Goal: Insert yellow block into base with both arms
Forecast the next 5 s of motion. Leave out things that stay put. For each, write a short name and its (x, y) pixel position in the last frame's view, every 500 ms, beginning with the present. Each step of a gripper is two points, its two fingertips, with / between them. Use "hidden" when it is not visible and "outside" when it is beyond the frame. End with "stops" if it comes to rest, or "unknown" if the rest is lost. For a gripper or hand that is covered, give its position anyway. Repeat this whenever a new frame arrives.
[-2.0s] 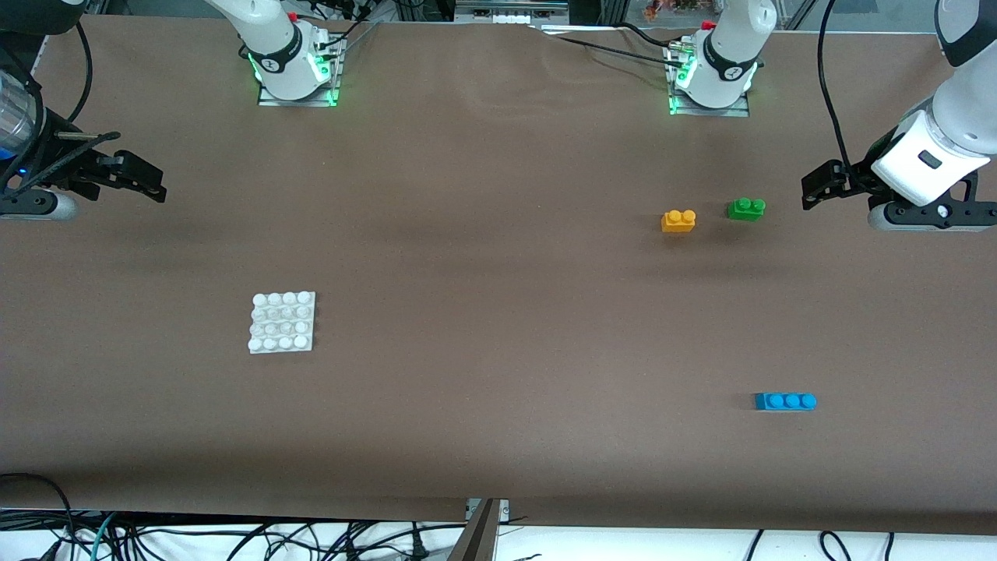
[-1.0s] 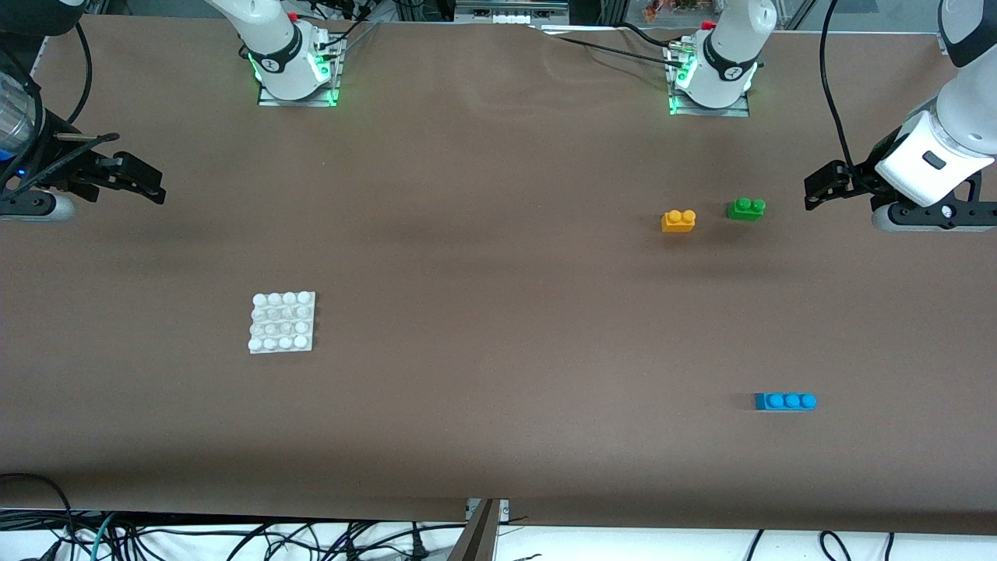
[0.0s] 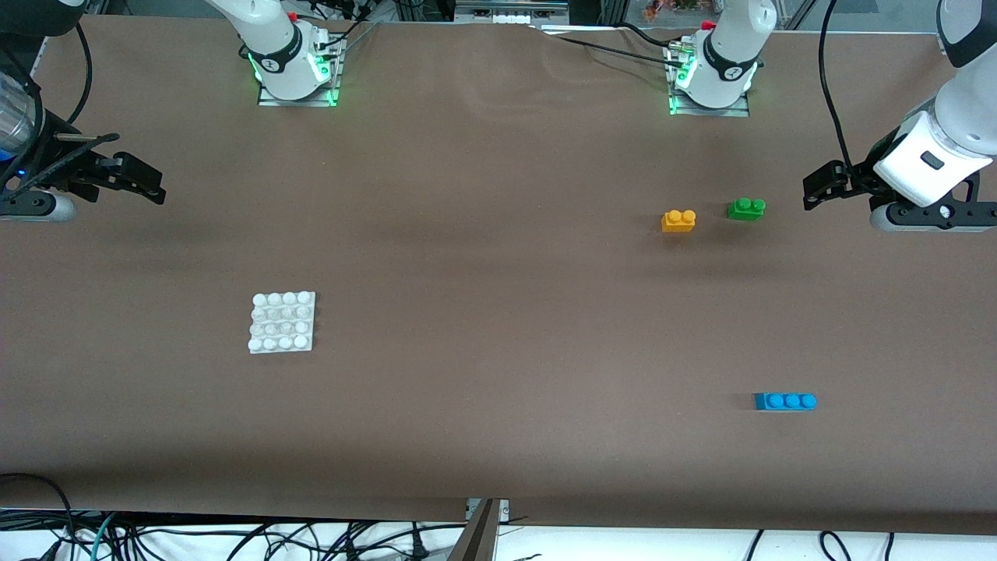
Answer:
robot's right gripper: (99, 196)/(160, 198) (99, 196)/(160, 198) (99, 196)/(160, 198) (99, 196)/(160, 198) (99, 196)/(160, 198) (99, 200)/(159, 202) (126, 226)/(183, 228) (172, 262)/(221, 265) (207, 289)/(251, 292) (213, 304)/(253, 309) (219, 308)/(257, 315)

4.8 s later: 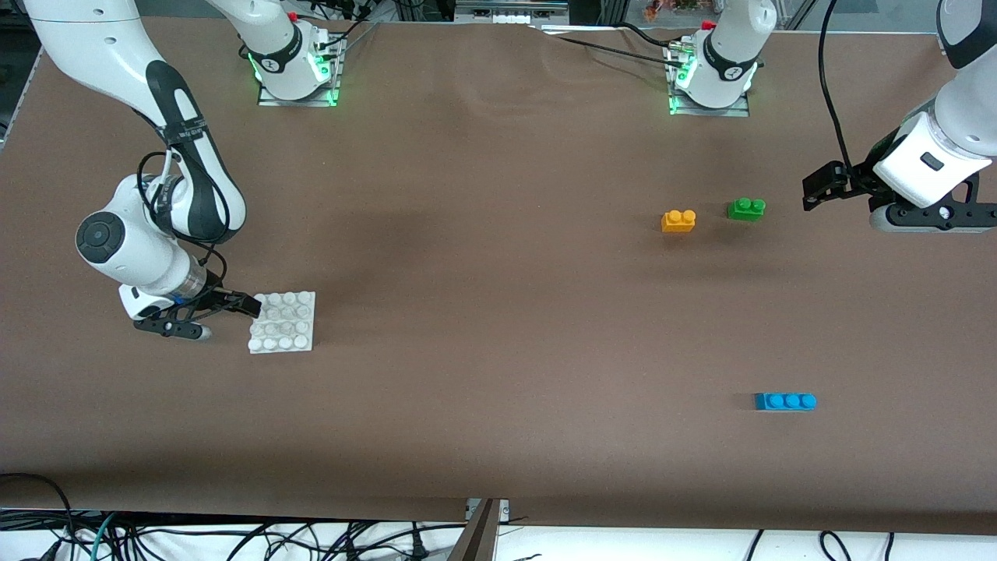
white studded base: (282, 323) (282, 323) (282, 323) (287, 323) (288, 323) (288, 322) (317, 321) (346, 320) (380, 317) (424, 310) (463, 297)
robot's right gripper: (216, 306)/(255, 313) (230, 313)/(268, 319) (238, 319)/(275, 325) (247, 320)/(285, 325) (250, 322)/(283, 325) (255, 323)/(286, 327) (274, 324)/(305, 328) (304, 321)/(335, 326) (348, 318)/(378, 325) (392, 308)/(423, 315) (433, 295)/(465, 299)

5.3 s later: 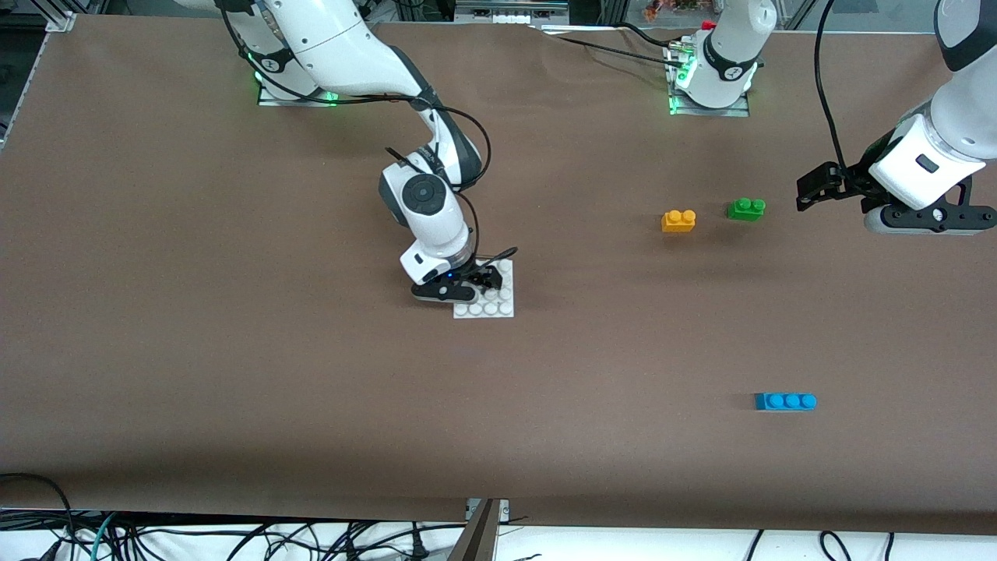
white studded base: (484, 290) (515, 277) (531, 277) (540, 276) stops
robot's left gripper: (801, 204)/(860, 206) (801, 204)/(860, 206) (801, 204)/(860, 206) (800, 204)/(859, 206) (801, 204)/(860, 206) (803, 204)/(862, 205) (754, 216)/(805, 217) (686, 215)/(729, 218) (672, 214)/(712, 217) (653, 212)/(691, 215) (653, 212)/(692, 215)
robot's right gripper: (452, 289)/(484, 292) (484, 278)/(516, 281) (501, 278)/(533, 280) (508, 274)/(542, 276) (499, 288)/(539, 293) (419, 299)/(464, 308) (295, 271)/(344, 278) (160, 209)/(215, 211) (97, 173)/(158, 172) stops

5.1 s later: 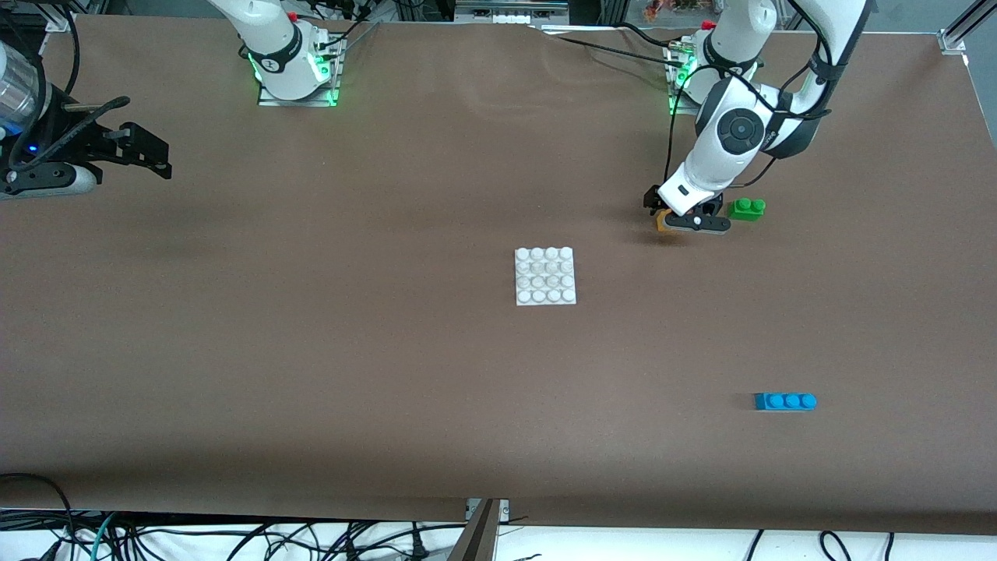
yellow block: (673, 220) (673, 220) (671, 221) (673, 225) (670, 234) (625, 245) (567, 257) (550, 265) stops
robot's left gripper: (653, 212)/(692, 215) (653, 211)/(691, 215) (658, 215)/(686, 217) (661, 219)/(687, 221) (669, 225)/(700, 228) (572, 239)/(603, 239) (535, 248)/(563, 248) (531, 258)/(558, 257) stops

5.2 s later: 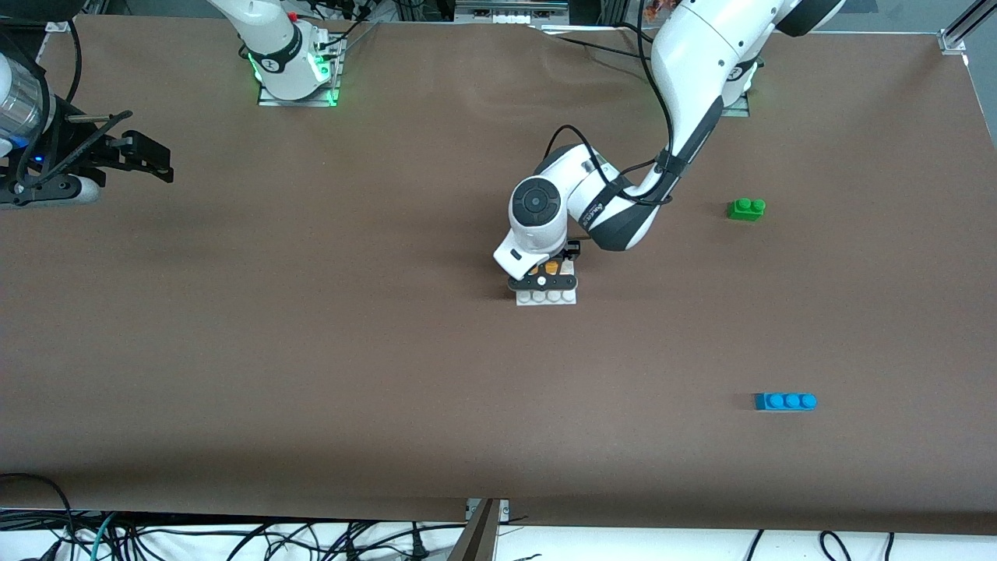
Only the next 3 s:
robot's left gripper: (531, 259)/(558, 258) (531, 258)/(557, 257) (526, 257)/(567, 256) (581, 249)/(632, 240) (693, 211)/(754, 201) (801, 213)/(859, 212) (777, 195)/(837, 197)

